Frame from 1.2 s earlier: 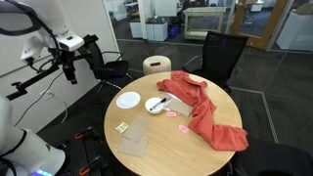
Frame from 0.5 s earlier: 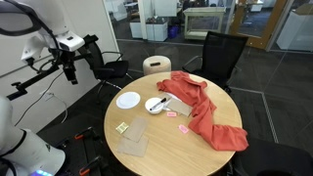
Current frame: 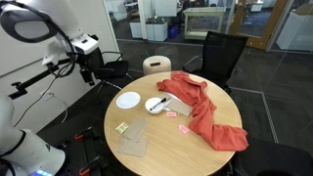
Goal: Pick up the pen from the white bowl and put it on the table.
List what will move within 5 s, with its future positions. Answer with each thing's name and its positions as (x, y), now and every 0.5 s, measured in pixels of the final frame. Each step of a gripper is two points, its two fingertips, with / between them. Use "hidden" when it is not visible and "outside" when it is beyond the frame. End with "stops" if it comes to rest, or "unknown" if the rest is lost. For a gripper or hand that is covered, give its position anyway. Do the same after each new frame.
gripper: (93, 84)/(92, 73) (118, 91)/(116, 80) (135, 97)/(131, 88) (140, 99)/(136, 89) (141, 99)/(136, 90) (144, 103)/(140, 95) (149, 104)/(146, 98) (155, 104)/(153, 100) (157, 105)/(155, 101) (160, 107)/(158, 103) (160, 104)/(159, 103)

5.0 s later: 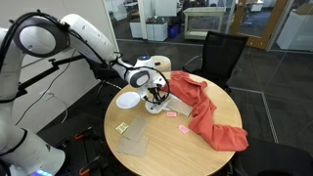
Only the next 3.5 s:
grey marker pen with black cap: (158, 103) (161, 99) (164, 94) (166, 107) (166, 120) (167, 128) (168, 131) (168, 131)
gripper: (160, 104)/(159, 103) (161, 96)/(160, 95) (166, 95)/(165, 94) (166, 112)/(165, 110) (167, 123)/(166, 121) (168, 131)/(168, 128) (167, 136)/(166, 132) (174, 133)/(172, 122)

